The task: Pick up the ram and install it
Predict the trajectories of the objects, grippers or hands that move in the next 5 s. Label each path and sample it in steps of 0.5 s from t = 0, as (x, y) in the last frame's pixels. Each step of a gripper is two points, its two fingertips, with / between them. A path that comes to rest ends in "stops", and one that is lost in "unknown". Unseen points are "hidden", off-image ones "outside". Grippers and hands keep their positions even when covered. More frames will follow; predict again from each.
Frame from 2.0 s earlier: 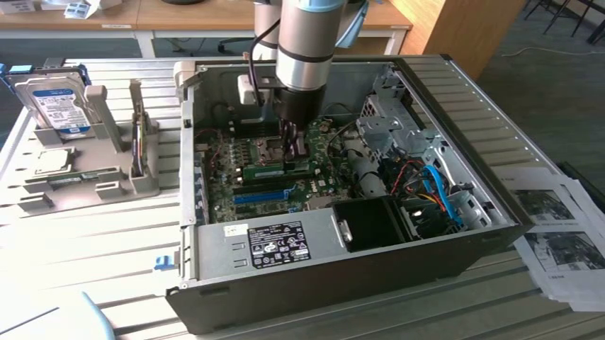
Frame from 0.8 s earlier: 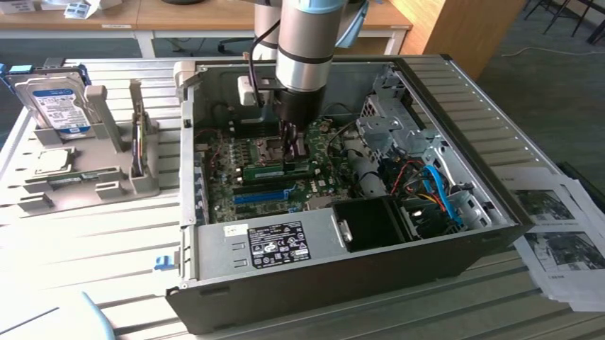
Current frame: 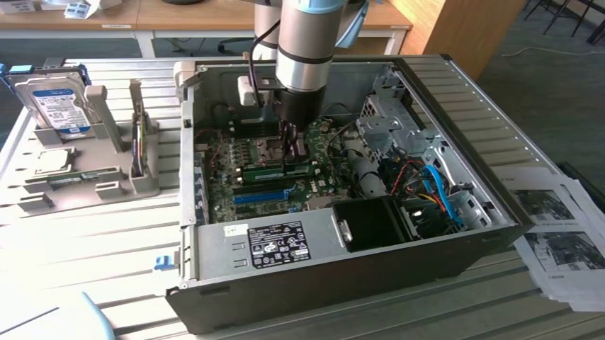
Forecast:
black robot gripper: (289, 175)/(288, 164) (289, 174)/(288, 163) (290, 170)/(288, 159) (291, 166)/(289, 154) (291, 160)/(289, 149) (292, 154)/(290, 143) (293, 147)/(291, 137) (294, 139)/(292, 129) (294, 132)/(292, 122) (295, 127)/(293, 117) (295, 126)/(293, 116)

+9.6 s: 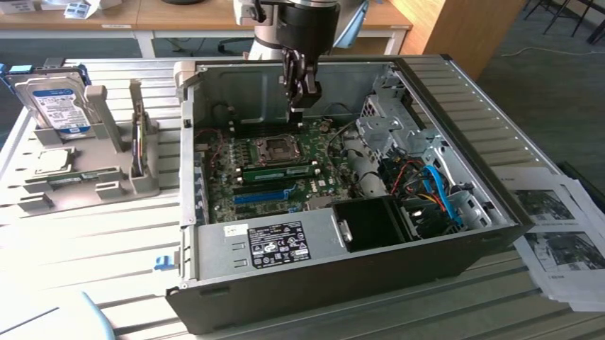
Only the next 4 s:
black robot gripper: (296, 122)/(295, 120) (296, 122)/(295, 120) (297, 121)/(296, 119) (297, 121)/(296, 119) (298, 121)/(297, 119) (303, 120)/(302, 119) (309, 120)/(308, 118) (315, 119)/(314, 118) (320, 119)/(319, 117)

